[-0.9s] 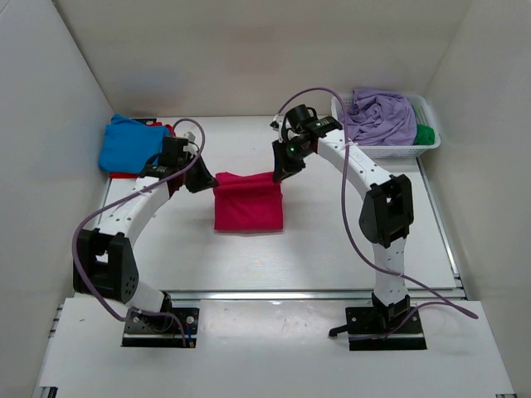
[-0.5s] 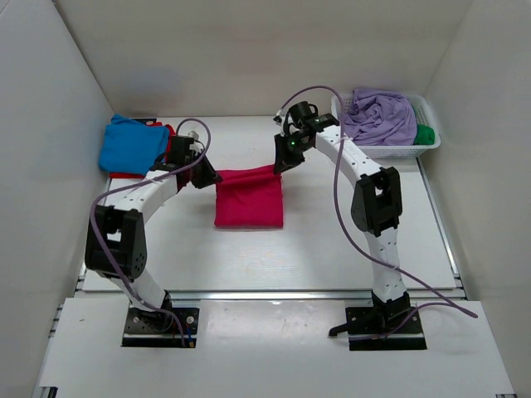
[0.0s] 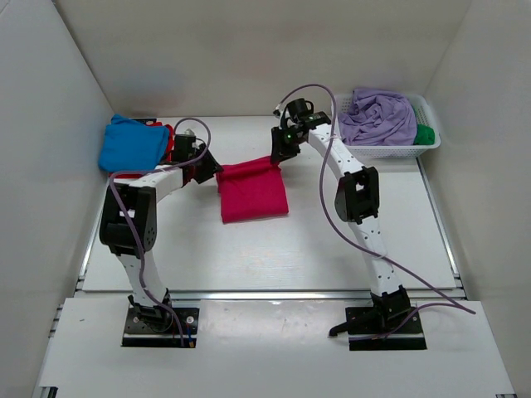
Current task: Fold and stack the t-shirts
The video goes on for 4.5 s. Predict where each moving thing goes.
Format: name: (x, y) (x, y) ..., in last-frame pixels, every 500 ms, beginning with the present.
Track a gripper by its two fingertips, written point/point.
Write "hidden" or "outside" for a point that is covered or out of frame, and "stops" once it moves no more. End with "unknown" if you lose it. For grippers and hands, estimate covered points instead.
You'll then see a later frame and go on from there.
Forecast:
magenta t-shirt: (253, 191) (252, 188) (252, 188) (251, 189) (228, 180) (193, 160) (164, 144) (144, 137) stops
robot's left gripper: (211, 176)/(222, 169) (203, 170)/(216, 161) (211, 193)/(230, 187) (231, 187)/(233, 187) (208, 177)/(210, 178) (175, 135)/(178, 135) (138, 117)/(141, 117) (112, 119)/(115, 118) (106, 138)/(121, 135) (88, 126)/(114, 119)
robot's right gripper: (272, 162)/(275, 162) (267, 152)/(281, 150) (284, 132)/(300, 130) (321, 112)/(339, 111) (340, 122)/(357, 121) (352, 131)/(370, 129) (346, 141)/(362, 139) (328, 150)/(343, 147) (320, 153)/(336, 150) (322, 155)/(348, 152)

